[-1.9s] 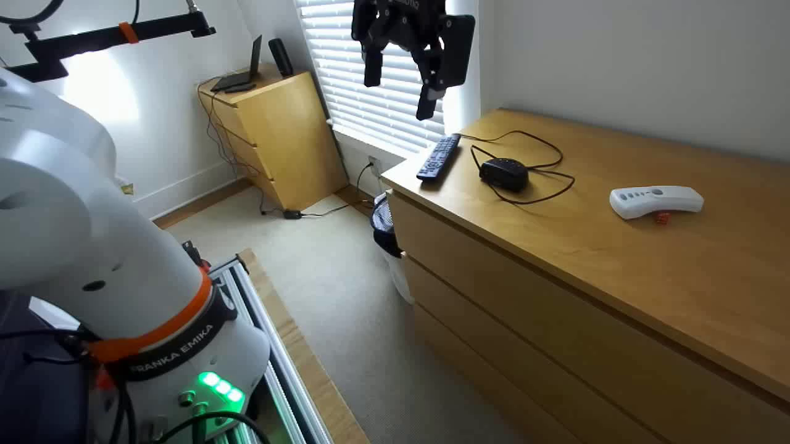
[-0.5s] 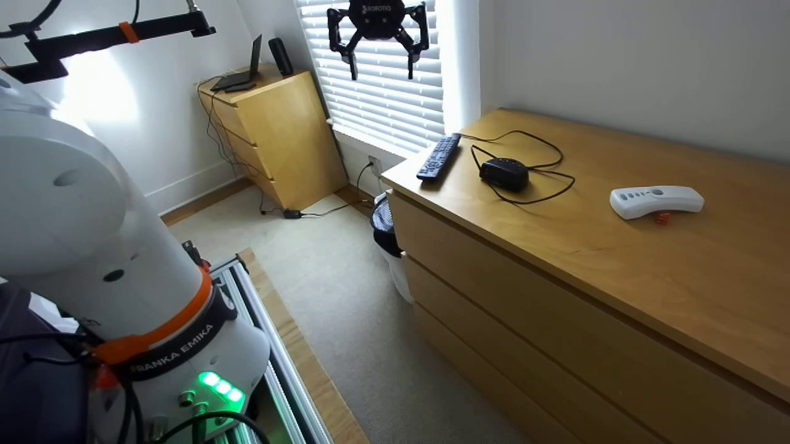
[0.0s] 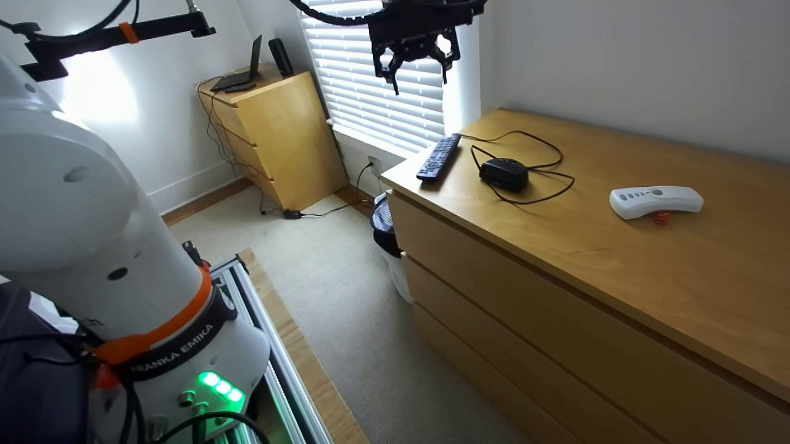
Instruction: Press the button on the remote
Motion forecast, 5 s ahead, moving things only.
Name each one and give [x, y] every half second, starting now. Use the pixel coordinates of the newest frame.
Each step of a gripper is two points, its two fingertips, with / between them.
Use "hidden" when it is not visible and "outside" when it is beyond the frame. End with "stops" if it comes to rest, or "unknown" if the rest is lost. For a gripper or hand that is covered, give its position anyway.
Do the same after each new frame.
gripper: [443, 83]/[400, 93] [438, 99]/[398, 107] [439, 98]/[399, 106] [441, 111]/[411, 120] [445, 120]/[437, 122] [440, 127]/[440, 127] [440, 131]/[439, 131] stops

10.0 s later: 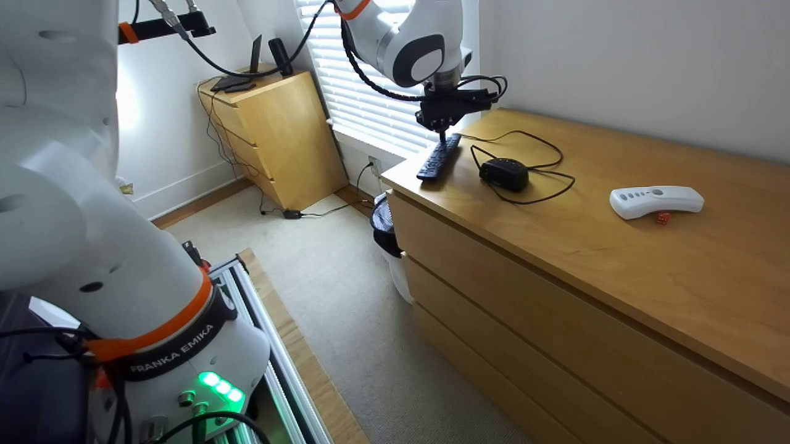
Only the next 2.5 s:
gripper: [442, 138]/[442, 138] [442, 138]/[441, 138] [442, 134]/[441, 134] [448, 114]/[447, 115] [476, 98]/[454, 100] [507, 80]/[461, 84]

